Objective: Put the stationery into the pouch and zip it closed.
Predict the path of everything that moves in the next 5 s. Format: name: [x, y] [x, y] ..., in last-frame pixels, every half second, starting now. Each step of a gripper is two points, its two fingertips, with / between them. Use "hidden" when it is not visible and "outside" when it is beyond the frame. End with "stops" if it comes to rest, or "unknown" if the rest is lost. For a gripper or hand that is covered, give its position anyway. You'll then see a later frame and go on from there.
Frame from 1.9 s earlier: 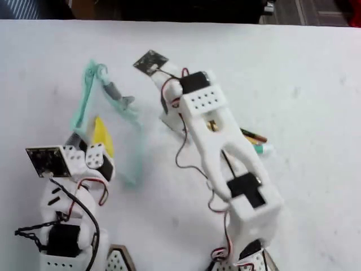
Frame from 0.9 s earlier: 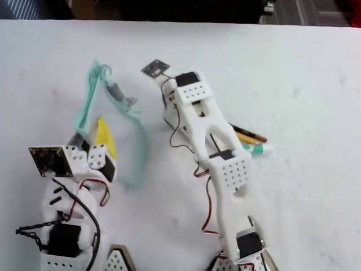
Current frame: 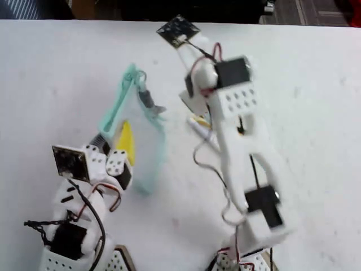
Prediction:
teal mesh zipper pouch: [137, 130] [140, 131] [143, 132] [148, 134] [151, 136] stops
light blue eraser: [208, 114] [208, 106] [197, 95] [160, 90] [129, 98] [130, 106] [133, 110] [133, 111] [133, 112] stops
left gripper: [115, 119]/[126, 120] [118, 120]/[130, 121] [125, 124]/[142, 127] [133, 132]/[158, 138] [135, 134]/[158, 143] stops
right gripper: [204, 119]/[214, 111] [200, 112]/[212, 101] [186, 99]/[200, 88] [147, 91]/[162, 78] [118, 99]/[130, 86] [119, 107]/[130, 94] [120, 111]/[132, 99] [121, 112]/[133, 99] stops

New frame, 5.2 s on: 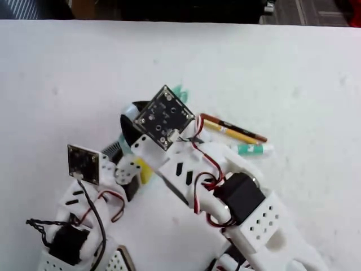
left gripper: [134, 133]/[158, 144] [134, 133]/[158, 144] [133, 133]/[157, 142] [133, 133]/[156, 140] [133, 133]/[155, 137] stops
right gripper: [121, 115]/[133, 102] [121, 115]/[133, 102] [124, 116]/[138, 99] [158, 100]/[185, 83] [192, 85]/[233, 67] [212, 94]/[252, 76] [223, 118]/[252, 102] [229, 132]/[251, 117] [229, 129]/[248, 117] stops

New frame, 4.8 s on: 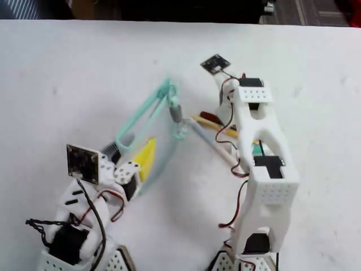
teal mesh zipper pouch: [151, 134] [151, 134] [151, 134] [151, 134] [151, 134] [151, 134] [151, 134] [151, 134] [154, 135] [157, 137] [158, 138]
brown and black pen: [233, 127] [233, 127] [233, 128] [233, 130] [233, 130] [235, 121] [238, 111] [248, 80] [197, 83] [142, 89] [110, 95]
yellow pen: [226, 130] [226, 130] [225, 135] [225, 135] [225, 135] [224, 136] [223, 137] [222, 137] hidden hidden hidden
green and white glue stick: [252, 149] [252, 149] [253, 152] [253, 155] [253, 156] [252, 158] [252, 160] [252, 161] hidden hidden [252, 161]
left gripper: [133, 133]/[155, 137] [133, 133]/[155, 137] [133, 133]/[155, 137] [133, 133]/[155, 137] [133, 133]/[155, 137] [133, 133]/[155, 137] [133, 133]/[155, 137] [133, 133]/[155, 137] [138, 136]/[160, 141] [141, 138]/[164, 147] [142, 139]/[166, 151]
right gripper: [230, 127]/[248, 116] [228, 128]/[246, 117] [227, 130]/[240, 121] [229, 130]/[235, 125] [229, 130]/[234, 125] [231, 122]/[236, 117] [234, 111]/[239, 106] [244, 81]/[252, 76] [190, 82]/[198, 76] [134, 88]/[141, 81] [99, 94]/[107, 87]

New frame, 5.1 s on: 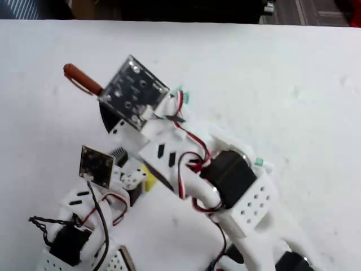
teal mesh zipper pouch: [158, 138] [159, 138] [159, 138] [158, 138] [158, 138] [158, 137] [156, 137] [154, 136] [148, 134] [142, 131] [142, 131]
brown and black pen: [110, 95] [134, 128] [157, 117] [152, 125] [152, 126] hidden hidden [158, 142] [154, 140] [148, 135] [148, 135]
left gripper: [142, 139]/[166, 151] [142, 139]/[166, 151] [143, 139]/[166, 152] [142, 139]/[164, 150] [142, 139]/[164, 150] [142, 139]/[163, 149] [140, 139]/[162, 148] [137, 138]/[159, 145] [129, 135]/[154, 140] [118, 133]/[145, 136] [118, 133]/[145, 136]
right gripper: [99, 95]/[107, 88] [122, 124]/[129, 117] [146, 111]/[154, 104] [140, 122]/[149, 115] [142, 123]/[151, 115] [143, 126]/[170, 106] [165, 123]/[201, 102] [221, 112]/[249, 102] [228, 129]/[249, 121] [220, 139]/[236, 130] [215, 137]/[227, 130]

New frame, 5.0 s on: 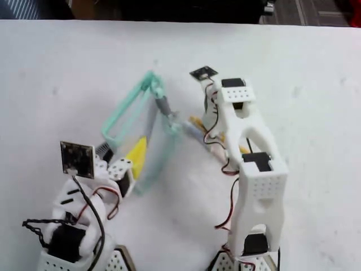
teal mesh zipper pouch: [142, 131] [142, 131] [145, 132] [148, 133] [152, 134] [154, 135] [154, 135] [156, 136] [161, 138] [163, 140] [160, 139]
brown and black pen: [148, 135] [148, 135] [151, 137] [154, 138] [156, 140] [158, 141] [158, 141] [160, 142] [162, 143] hidden hidden
yellow pen: [222, 136] [223, 135] [223, 135] [227, 109] [232, 77] [239, 62] [247, 72] [227, 82] [194, 81] [160, 88] [145, 137]
left gripper: [118, 133]/[145, 136] [120, 133]/[146, 137] [124, 134]/[150, 138] [130, 136]/[154, 141] [135, 137]/[158, 143] [138, 138]/[160, 145] [138, 138]/[160, 145] [140, 139]/[162, 146] [145, 141]/[168, 150] [148, 142]/[172, 153] [146, 141]/[168, 152]
right gripper: [215, 137]/[227, 130] [218, 135]/[223, 130] [218, 135]/[223, 130] [223, 111]/[230, 107] [229, 82]/[238, 78] [235, 69]/[246, 66] [239, 82]/[254, 78] [221, 93]/[235, 90] [189, 90]/[201, 86] [153, 92]/[164, 87] [134, 135]/[142, 127]

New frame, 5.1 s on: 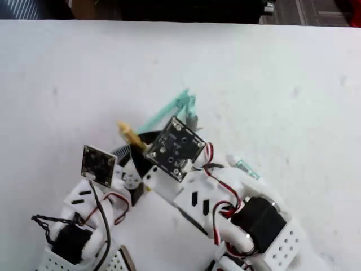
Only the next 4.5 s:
teal mesh zipper pouch: [160, 139] [166, 141] [165, 141] [161, 138] [144, 129] [144, 129] [135, 128] [134, 127] [144, 130] [153, 133]
brown and black pen: hidden hidden hidden hidden [149, 135] [149, 135] [138, 133] [138, 133] [145, 133] [152, 133]
yellow pen: [142, 147] [156, 133] hidden hidden [148, 130] [148, 130] [137, 128] [136, 128] [145, 126] [153, 125]
pastel blue and pink pen: hidden hidden hidden hidden [209, 150] [209, 150] [209, 150] [209, 150] [214, 152] [219, 154]
green and white glue stick: [244, 171] hidden hidden hidden [244, 171] [244, 171] [244, 171] [248, 178] [251, 177] [254, 176]
left gripper: [145, 141]/[168, 151] [148, 139]/[169, 151] [147, 140]/[168, 151] [144, 139]/[166, 148] [127, 134]/[147, 137] [127, 134]/[147, 137] [116, 130]/[135, 133] [116, 130]/[135, 132] [126, 133]/[148, 138] [137, 136]/[161, 145]
right gripper: [130, 143]/[138, 135] [147, 132]/[156, 123] [160, 120]/[196, 86] [156, 119]/[187, 94] [246, 137]/[271, 123] [241, 164]/[263, 150] [208, 159]/[228, 146] [204, 156]/[220, 147] [210, 155]/[222, 148] [217, 154]/[223, 150]

